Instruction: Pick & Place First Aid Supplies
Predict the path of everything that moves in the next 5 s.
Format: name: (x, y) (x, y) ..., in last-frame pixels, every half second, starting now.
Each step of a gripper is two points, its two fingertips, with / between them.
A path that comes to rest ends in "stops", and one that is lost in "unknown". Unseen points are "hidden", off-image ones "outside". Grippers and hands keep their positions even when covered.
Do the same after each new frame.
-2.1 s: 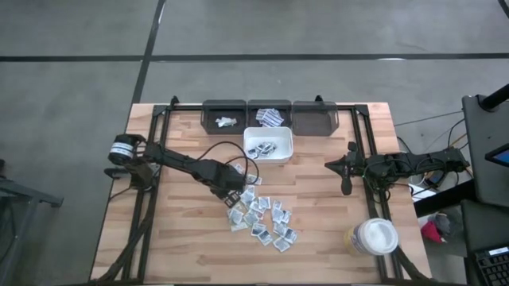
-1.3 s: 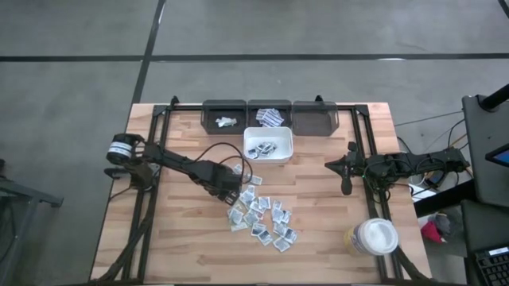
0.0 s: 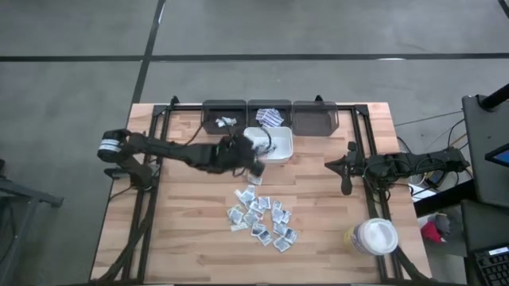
robot's left gripper: (255, 150)/(255, 150) (270, 133)/(270, 133) (270, 144)/(271, 144) (276, 147)/(280, 150) (256, 191)/(261, 195) (239, 209)/(245, 211) (234, 211)/(240, 213) (234, 212)/(240, 214) (236, 213)/(241, 215) (238, 213)/(241, 214) (242, 209)/(242, 209)

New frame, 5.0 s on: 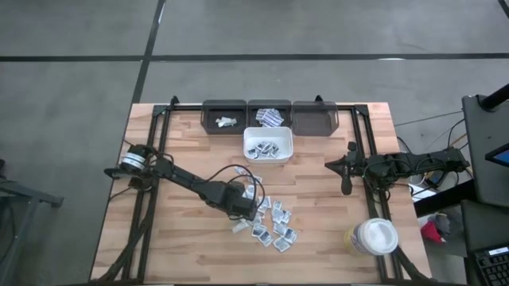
square wipe packet: hidden hidden hidden (262, 160) (266, 145) hidden hidden (269, 148) stops
robot's left gripper: (242, 209)/(242, 209) (244, 209)/(244, 209) (249, 197)/(249, 197) (257, 150)/(257, 150) (258, 129)/(258, 129) (263, 137)/(263, 137) (264, 140)/(264, 140) (269, 152)/(274, 154) (265, 190)/(268, 194) (250, 194)/(253, 198) (244, 193)/(248, 196)

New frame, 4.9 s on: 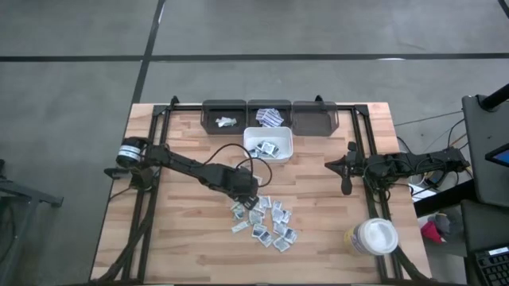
robot's left gripper: (245, 191)/(249, 195) (246, 194)/(250, 197) (244, 193)/(249, 197) (247, 196)/(250, 198) (252, 194)/(252, 194) (258, 192)/(258, 192) (272, 161)/(272, 161) (264, 137)/(264, 137) (262, 142)/(262, 142) (264, 137)/(266, 141) (263, 169)/(265, 174)

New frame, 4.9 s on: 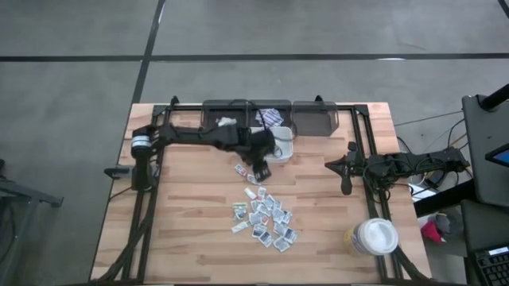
robot's left gripper: (265, 161)/(267, 165) (243, 197)/(245, 202) (241, 205)/(243, 210) (245, 205)/(247, 210) (243, 206)/(244, 208) (251, 209)/(251, 209) (251, 197)/(251, 197) (275, 149)/(275, 149) (268, 123)/(268, 123) (267, 137)/(267, 137) (267, 140)/(268, 141)

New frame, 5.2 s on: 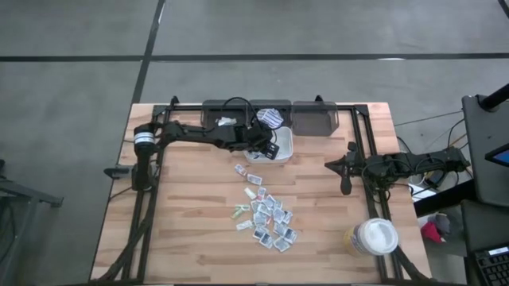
robot's left gripper: (266, 139)/(270, 141) (277, 175)/(279, 179) (273, 215)/(272, 222) (278, 228)/(276, 236) (273, 235)/(272, 242) (270, 237)/(270, 241) (272, 241)/(272, 241) (264, 236)/(264, 236) (279, 187)/(279, 187) (266, 137)/(266, 137) (261, 144)/(261, 144)

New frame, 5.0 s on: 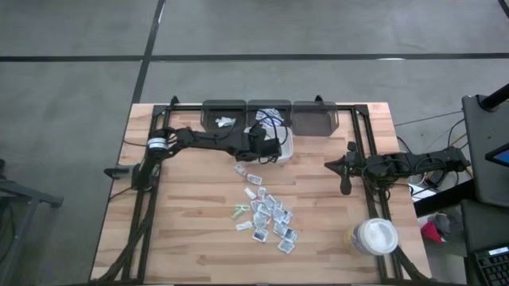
robot's left gripper: (261, 144)/(261, 144) (261, 143)/(262, 143) (266, 149)/(271, 152) (267, 201)/(270, 207) (268, 229)/(272, 233) (263, 233)/(268, 236) (257, 234)/(261, 236) (254, 237)/(256, 238) (248, 247)/(248, 247) (252, 249)/(252, 249) (256, 248)/(256, 248)

